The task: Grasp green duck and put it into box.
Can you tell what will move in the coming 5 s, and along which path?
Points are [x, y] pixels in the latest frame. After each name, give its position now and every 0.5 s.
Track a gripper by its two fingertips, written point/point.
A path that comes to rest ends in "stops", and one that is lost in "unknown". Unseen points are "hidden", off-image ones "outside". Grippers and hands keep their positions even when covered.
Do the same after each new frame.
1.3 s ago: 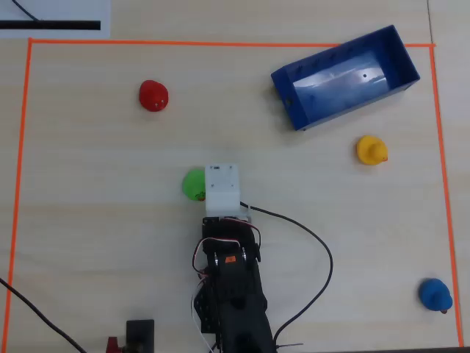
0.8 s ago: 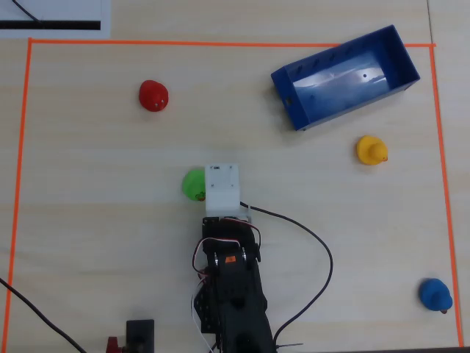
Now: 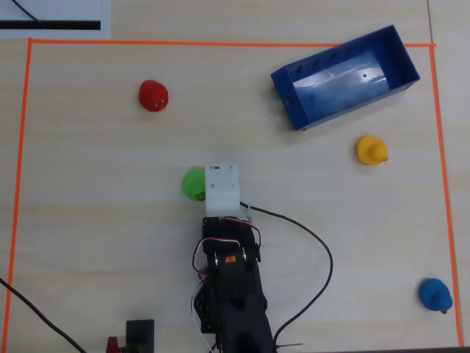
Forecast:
green duck: [197, 184] [197, 184] [197, 184] [197, 184] [196, 183] [195, 183] [195, 183] [202, 184] hidden hidden [314, 53]
gripper: [223, 219]/[222, 219] [223, 219]/[222, 219] [223, 219]/[222, 219] [222, 219]/[222, 219] [215, 186]/[190, 189] [212, 181]/[180, 185] [213, 182]/[184, 185] [214, 180]/[202, 182] [217, 175]/[213, 176] [249, 116]/[244, 116] [340, 55]/[336, 53]

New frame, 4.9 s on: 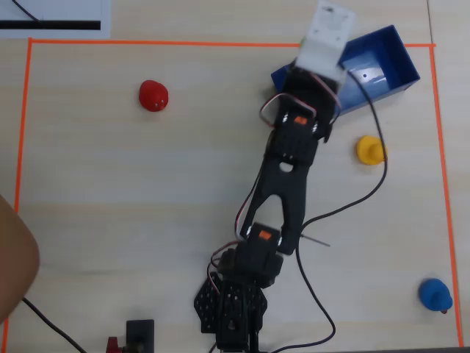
green duck: [314, 53] hidden hidden hidden [352, 68] stops
gripper: [324, 58]/[320, 57] [362, 69]/[358, 67] [353, 79]/[348, 77] [361, 81]/[339, 72] [315, 73]/[315, 73] [237, 175]/[237, 175] [231, 206]/[231, 206] [230, 215]/[230, 215] [230, 221]/[230, 221] stops

